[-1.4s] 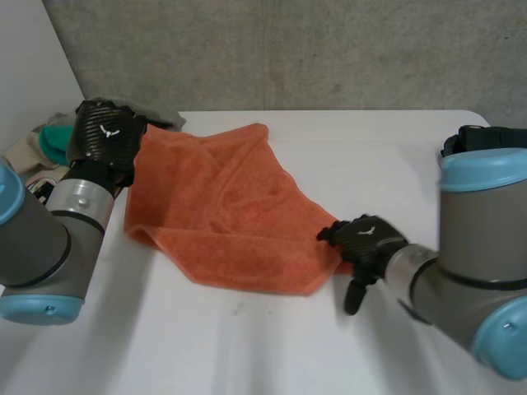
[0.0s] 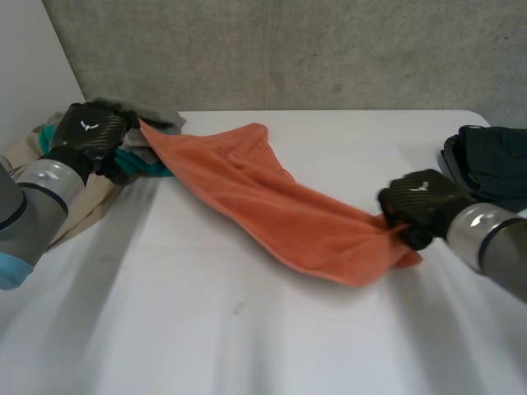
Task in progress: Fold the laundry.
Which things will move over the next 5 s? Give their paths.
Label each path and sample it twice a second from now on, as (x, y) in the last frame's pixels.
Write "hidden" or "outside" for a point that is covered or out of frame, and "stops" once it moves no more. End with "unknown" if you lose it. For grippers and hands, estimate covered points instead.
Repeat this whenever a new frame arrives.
orange towel: (280, 206) (284, 202) (288, 197) (292, 193) (272, 212) (262, 218) (255, 218) (246, 208) (244, 176) (252, 112) (265, 139)
left robot hand: (126, 180) (135, 180) (144, 180) (153, 180) (188, 195) (182, 196) (169, 196) (176, 205) (179, 211) hidden (157, 170)
right robot hand: (403, 238) (394, 215) (385, 193) (375, 170) (345, 56) (331, 167) (319, 279) (298, 162) (305, 82) (354, 58) (369, 125)

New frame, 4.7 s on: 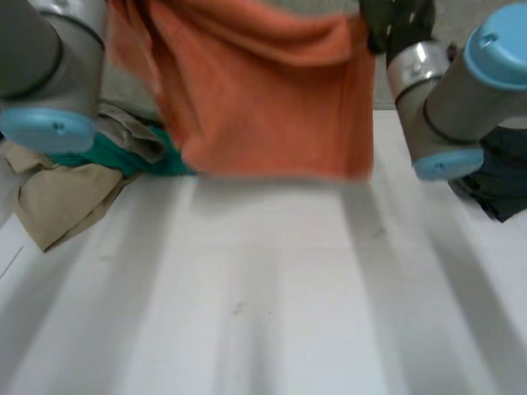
orange towel: (255, 86) (268, 165) (272, 206) (272, 211) (273, 212) (274, 212) (276, 212) (289, 193) (271, 136) (265, 110) (292, 181)
left robot hand: hidden (157, 182) (157, 239) (135, 227) (138, 227) (149, 230) (159, 233) (108, 165) (101, 103) (103, 122) (127, 193)
right robot hand: (373, 48) (372, 164) (393, 228) (433, 241) (434, 241) (425, 237) (417, 233) (456, 199) (460, 132) (455, 130) (451, 233)

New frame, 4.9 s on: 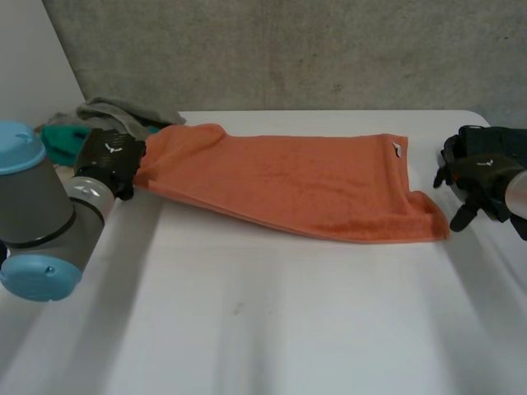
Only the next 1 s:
left robot hand: (128, 195) (123, 186) (119, 171)
right robot hand: (454, 228) (440, 252) (428, 251)

